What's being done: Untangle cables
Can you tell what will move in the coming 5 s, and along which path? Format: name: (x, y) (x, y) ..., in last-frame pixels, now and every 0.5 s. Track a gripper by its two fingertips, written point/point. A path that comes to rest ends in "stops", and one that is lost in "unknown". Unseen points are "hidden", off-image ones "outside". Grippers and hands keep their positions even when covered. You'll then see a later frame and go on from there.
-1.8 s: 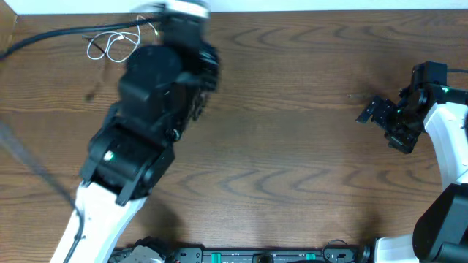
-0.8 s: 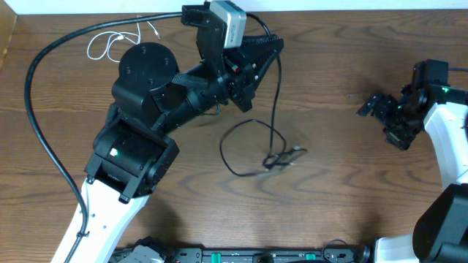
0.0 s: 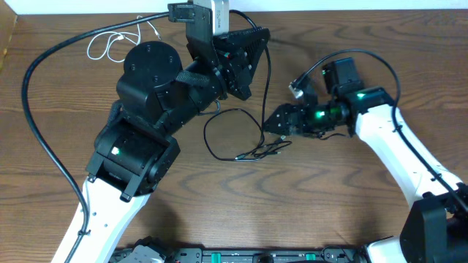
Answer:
long black cable: (263, 77) (262, 77) (260, 77) (252, 77) (252, 77) (247, 82) (251, 80) (236, 74) (219, 72) (212, 73) (205, 74)
short black cable: (241, 140) (241, 140) (241, 140) (241, 140) (241, 140) (241, 140) (241, 140) (238, 135) (234, 133) (230, 134) (229, 136)
robot's left gripper: (264, 32)/(266, 32) (263, 34)/(265, 35) (250, 30)/(252, 31) (248, 28)/(250, 29) (248, 28)/(250, 29) (248, 28)/(250, 29) (248, 28)/(250, 29) (236, 10)/(238, 10) (184, 14)/(186, 14) (192, 12)/(193, 12) (193, 17)/(195, 17)
robot's right gripper: (264, 127)/(286, 130) (271, 124)/(293, 136) (280, 127)/(303, 147) (278, 136)/(291, 149) (283, 135)/(291, 143) (282, 135)/(290, 144) (285, 139)/(285, 139) (297, 139)/(297, 139) (295, 128)/(301, 134) (243, 134)/(266, 134) (254, 130)/(274, 120)

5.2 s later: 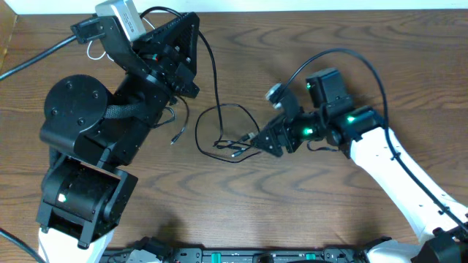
long black cable: (203, 75) (207, 73) (205, 73) (202, 77) (102, 91) (95, 77) (174, 64) (191, 75) (210, 80) (207, 80) (201, 76)
short black cable: (229, 137) (229, 137) (229, 137) (238, 134) (234, 129) (185, 106) (211, 132) (202, 142) (208, 149) (205, 150) (203, 148)
robot's left gripper: (193, 17)/(195, 17) (193, 17)/(195, 17) (193, 17)/(195, 17) (163, 25)/(165, 24) (30, 2)/(31, 1) outside outside (183, 6)/(184, 6) (195, 6)/(195, 6) outside outside
robot's right gripper: (251, 142)/(266, 128) (249, 151)/(256, 140) (253, 146)/(254, 146) (277, 135)/(277, 135) (317, 133)/(317, 133) (305, 131)/(310, 132) (260, 131)/(284, 128) (245, 110)/(258, 104) (242, 140)/(254, 132) (233, 149)/(247, 138) (218, 159)/(234, 147)

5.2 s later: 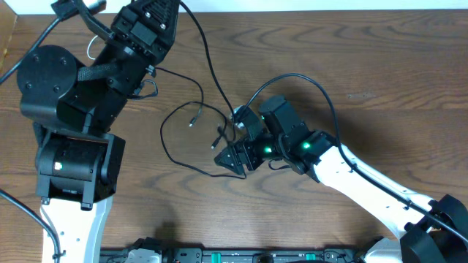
long black cable: (199, 73) (195, 72) (121, 73) (84, 73) (100, 71) (87, 76) (70, 98) (64, 119) (63, 123) (64, 118) (70, 110)
short black cable: (203, 146) (203, 144) (217, 142) (223, 141) stops
robot's left gripper: outside outside (80, 0)/outside (30, 4)/(31, 3) (50, 0)/outside (36, 18)/(37, 17) outside (8, 86)/(11, 83) (1, 114)/(29, 96) (22, 99)/(44, 84) (60, 108)/(79, 97)
robot's right gripper: (216, 159)/(233, 147) (228, 152)/(228, 152) (266, 147)/(266, 147) (272, 137)/(298, 138) (269, 136)/(301, 138) (272, 137)/(304, 139) (277, 136)/(310, 138) (283, 136)/(317, 138) stops

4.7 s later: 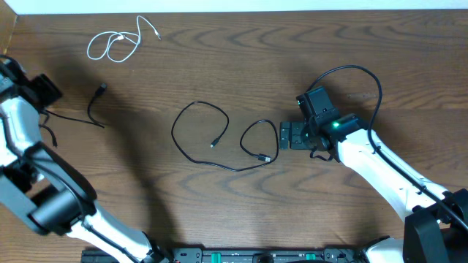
long black cable: (64, 115) (73, 106) (98, 86) (117, 71) (117, 71) (114, 71) (103, 70) (81, 68) (62, 67) (53, 71) (57, 78)
robot's left gripper: (34, 102)/(55, 88) (56, 87)/(77, 77) (75, 58)/(104, 50) (88, 67)/(114, 60) (147, 62)/(171, 59) (157, 75)/(174, 70) (156, 69)/(157, 68) (106, 33)/(108, 33) (30, 71)/(31, 71) (16, 98)/(17, 97) (10, 115)/(42, 110)

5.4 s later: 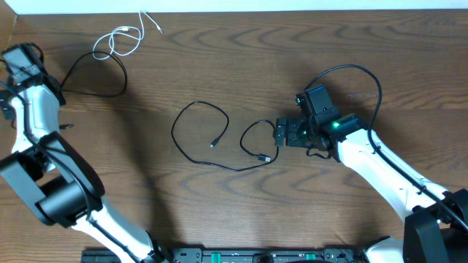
long black cable: (75, 89) (85, 110) (85, 110) (85, 110) (85, 110) (72, 100) (51, 87) (36, 84) (38, 88) (38, 96) (38, 97)
robot's left gripper: (4, 107)/(42, 98) outside/(29, 77) (42, 110)/(71, 90) (78, 122)/(101, 109) (77, 134)/(95, 126) (82, 136)/(90, 133) (38, 118)/(39, 118) outside/(20, 121) outside/(32, 112) (22, 129)/(55, 113) (30, 163)/(54, 144)

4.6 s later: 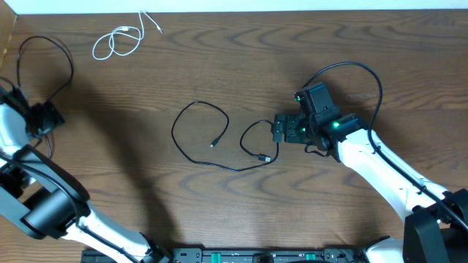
robot's left gripper: (26, 139)/(57, 121) (34, 160)/(58, 141) (38, 150)/(58, 138) (39, 149)/(40, 148) (10, 134)/(12, 133) (9, 132)/(45, 124) (28, 66)/(65, 55) (162, 95)/(186, 81) (196, 123)/(224, 116) (213, 122)/(241, 123) (218, 131)/(243, 137)
robot's right gripper: (273, 127)/(305, 131) (273, 127)/(305, 131) (273, 127)/(305, 131) (273, 127)/(305, 130) (272, 126)/(305, 129) (272, 125)/(304, 128) (272, 125)/(304, 128) (272, 125)/(304, 128) (298, 116)/(329, 125) (322, 119)/(352, 134) (339, 119)/(370, 136)

